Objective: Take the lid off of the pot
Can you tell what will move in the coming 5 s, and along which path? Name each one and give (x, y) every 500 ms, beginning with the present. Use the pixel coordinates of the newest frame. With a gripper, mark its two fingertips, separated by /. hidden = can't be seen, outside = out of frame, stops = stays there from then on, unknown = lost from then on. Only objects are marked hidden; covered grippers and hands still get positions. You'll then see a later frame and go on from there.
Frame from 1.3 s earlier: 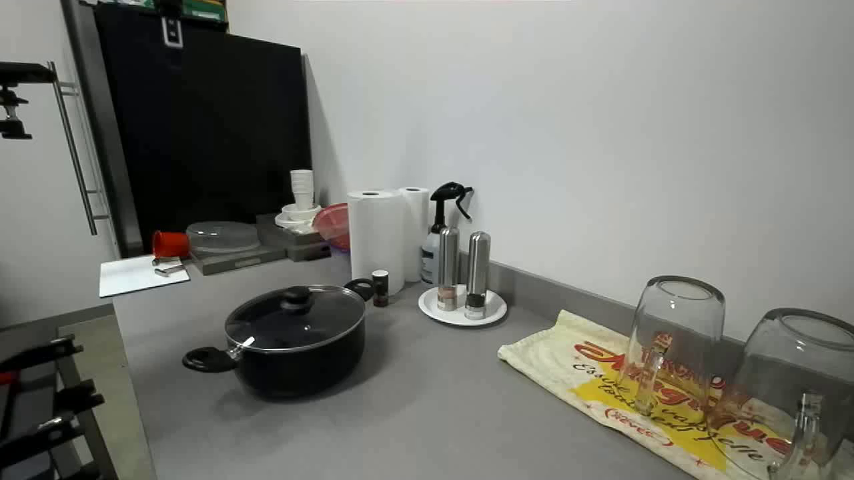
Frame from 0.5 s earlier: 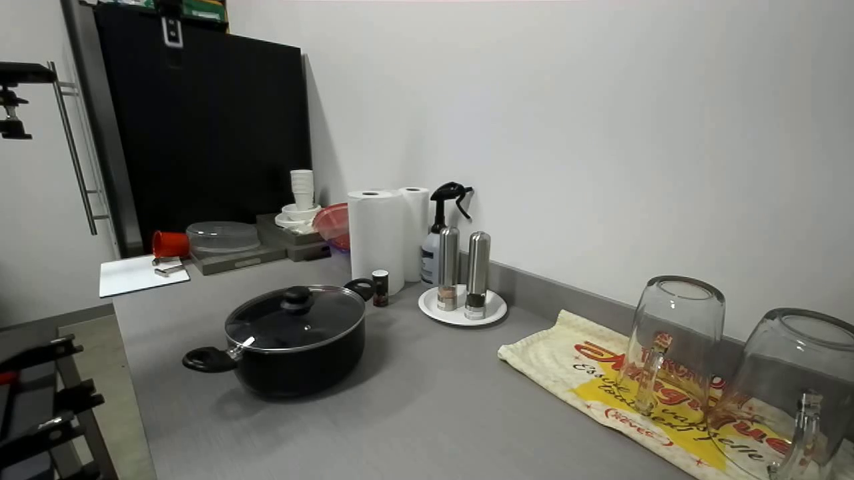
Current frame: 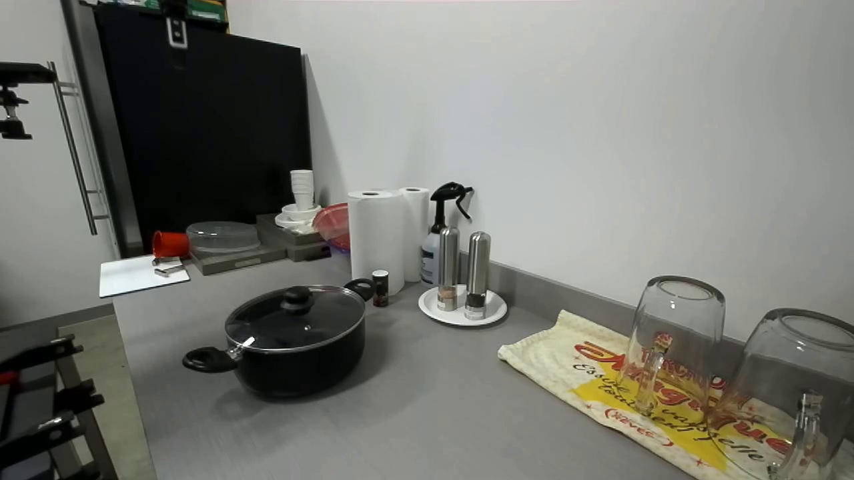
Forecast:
gripper: (183, 47)/(185, 67) (233, 74)/(233, 92) (264, 146)/(261, 152) (233, 201)/(235, 198) (198, 263)/(214, 251) (252, 245)/(268, 233) (280, 196)/(291, 190) (267, 197)/(270, 185) (269, 197)/(272, 185) (271, 209)/(279, 197) (271, 221)/(282, 208)

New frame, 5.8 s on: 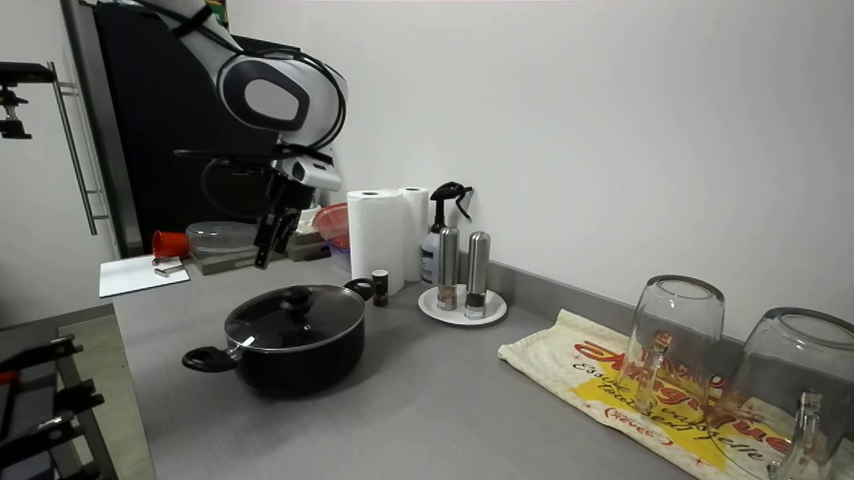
glass pot lid with black knob: (295, 317) (295, 317) (295, 317) (295, 317) (295, 317) (295, 317) (295, 317) (295, 317) (295, 317) (294, 317) (296, 294)
gripper: (261, 269)/(279, 255) (270, 262)/(293, 249) (279, 259)/(304, 245) (272, 273)/(301, 262) (267, 274)/(298, 269) (280, 275)/(310, 268) (283, 279)/(315, 273) (276, 288)/(310, 283) (274, 301)/(304, 295) (284, 301)/(302, 297) (285, 295)/(303, 291)

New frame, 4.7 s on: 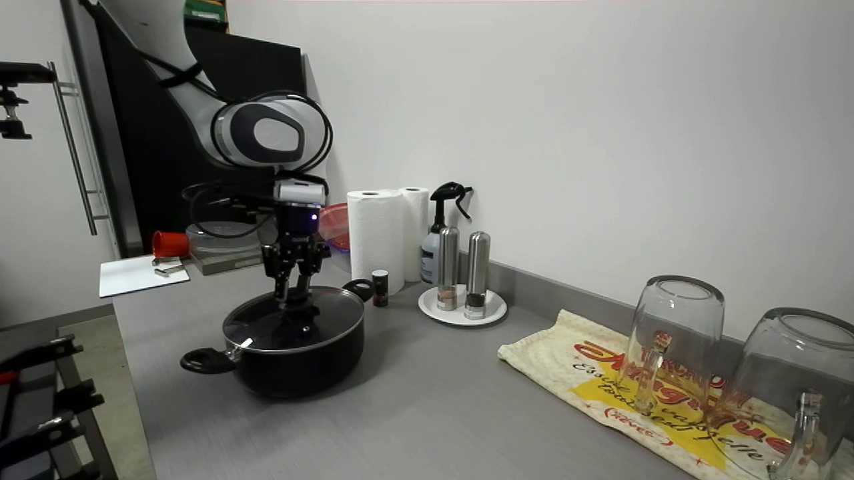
glass pot lid with black knob: (294, 317) (297, 282) (289, 240) (263, 187) (249, 158) (253, 175) (259, 203) (256, 228) (264, 245) (280, 259) (286, 270)
gripper: (284, 301)/(302, 297) (288, 282)/(305, 278) (285, 209)/(299, 206) (256, 146)/(262, 145) (249, 139)/(247, 139) (258, 158)/(253, 159) (265, 190)/(260, 190) (262, 216)/(257, 216) (265, 234)/(260, 233) (286, 246)/(280, 246) (291, 258)/(286, 256)

